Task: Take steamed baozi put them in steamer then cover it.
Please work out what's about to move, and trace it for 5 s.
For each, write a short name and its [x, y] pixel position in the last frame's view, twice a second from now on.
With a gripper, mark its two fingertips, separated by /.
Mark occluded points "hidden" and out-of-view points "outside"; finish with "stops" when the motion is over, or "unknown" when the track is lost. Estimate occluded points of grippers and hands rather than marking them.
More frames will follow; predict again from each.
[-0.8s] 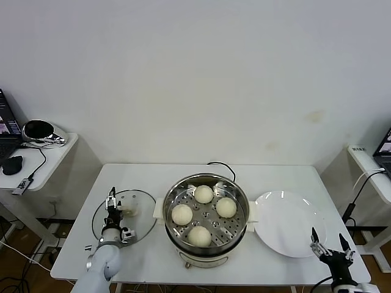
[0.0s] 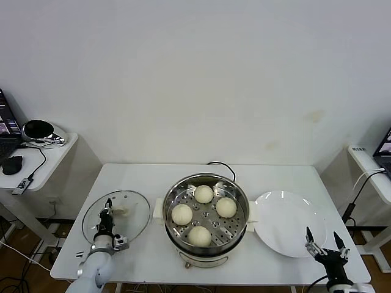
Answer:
glass lid with cream handle: [116, 218] [105, 212] [127, 202] [156, 193] [190, 198] [206, 204] [206, 207] [206, 209] stops
robot's left gripper: [113, 198]/[114, 200] [100, 192]/[101, 194] [89, 180]/[90, 182] [134, 170]/[136, 171] [189, 170]/[190, 172] [202, 176]/[202, 178] [202, 182]/[203, 184] [202, 183]/[202, 185] [200, 180]/[201, 187] [200, 177]/[204, 195] [198, 178]/[204, 198]
robot's right gripper: [338, 235]/[312, 229] [330, 223]/[305, 218] [327, 221]/[302, 216] [325, 222]/[301, 216] [328, 225]/[303, 218] [326, 225]/[303, 218] [324, 225]/[300, 218] [324, 226]/[300, 219] stops

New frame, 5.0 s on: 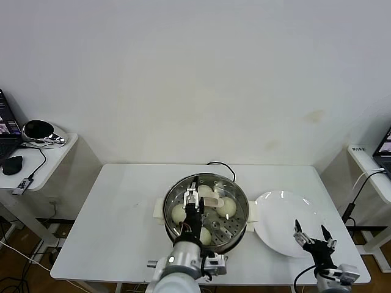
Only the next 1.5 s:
robot's left gripper: [198, 178]/[204, 198] [171, 171]/[184, 191] [119, 202]/[144, 213] [116, 228]/[143, 232]
robot's right gripper: [325, 228]/[301, 221] [319, 227]/[294, 221] [310, 231]/[284, 228] [313, 239]/[287, 236]

